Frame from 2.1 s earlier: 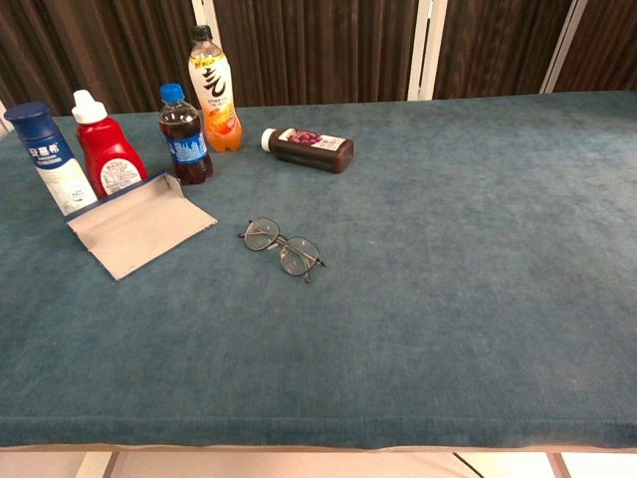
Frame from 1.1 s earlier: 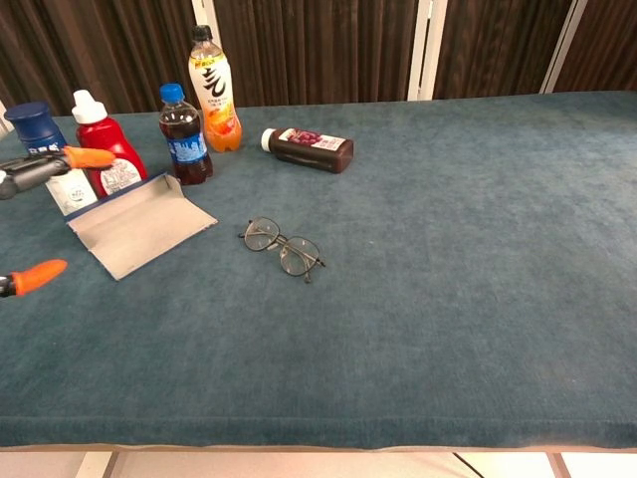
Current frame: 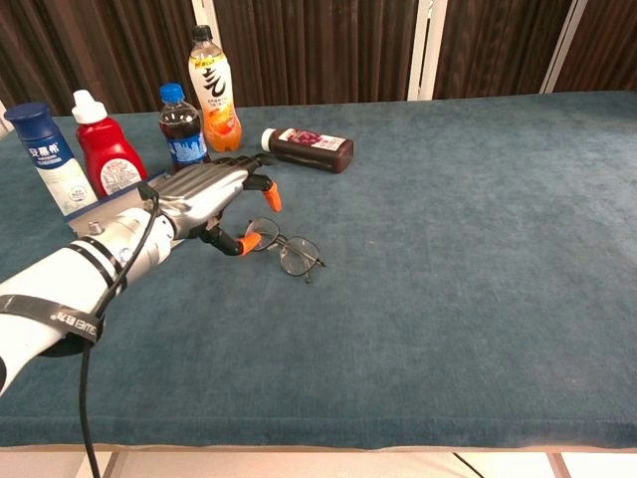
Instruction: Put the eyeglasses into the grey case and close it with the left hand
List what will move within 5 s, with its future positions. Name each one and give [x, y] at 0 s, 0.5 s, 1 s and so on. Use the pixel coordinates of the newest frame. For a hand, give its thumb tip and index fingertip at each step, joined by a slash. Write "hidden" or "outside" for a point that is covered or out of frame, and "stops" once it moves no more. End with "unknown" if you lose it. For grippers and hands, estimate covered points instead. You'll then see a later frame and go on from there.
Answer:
wire-rimmed eyeglasses: [282, 248] [282, 248] [280, 248] [263, 239] [223, 208] [153, 221] [136, 220] [130, 216] stops
blue and white yogurt bottle: [53, 160] [53, 160] [53, 160] [53, 160] [53, 160] [53, 160] [37, 160] [19, 189] [13, 206] stops
left robot hand: [259, 236]/[278, 210] [270, 243]/[286, 223] [275, 245]/[283, 235] [262, 233]/[265, 228] [220, 204]/[221, 199] [150, 216]/[150, 212] [137, 215]/[136, 211] [130, 210]/[129, 204] [124, 203]/[124, 197] [139, 216]/[140, 204] [166, 241]/[168, 219]

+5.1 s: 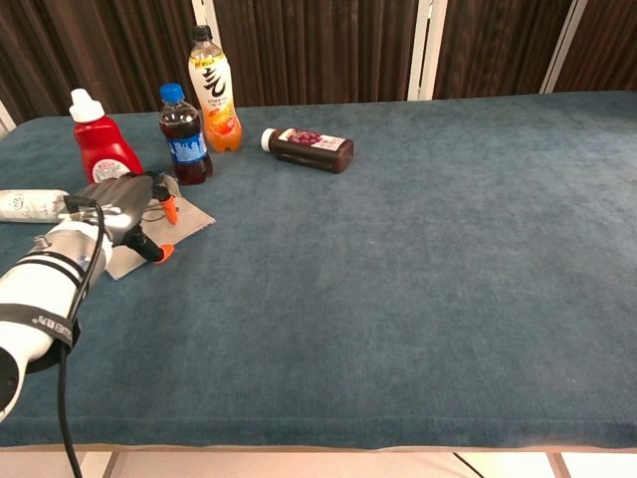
blue glasses case with grey lining: [138, 224] [138, 224] [135, 219] [130, 209] [132, 209] [133, 212] [134, 208] [136, 215] [134, 216] stops
left robot hand: [171, 246]/[174, 222] [173, 253]/[172, 230] [160, 245]/[160, 228] [141, 230]/[145, 219] [135, 223]/[139, 213] [122, 209]/[126, 197] [113, 190]/[117, 177] [124, 197]/[127, 186] [124, 200]/[127, 185] [117, 197]/[121, 162] [98, 184]/[98, 118]

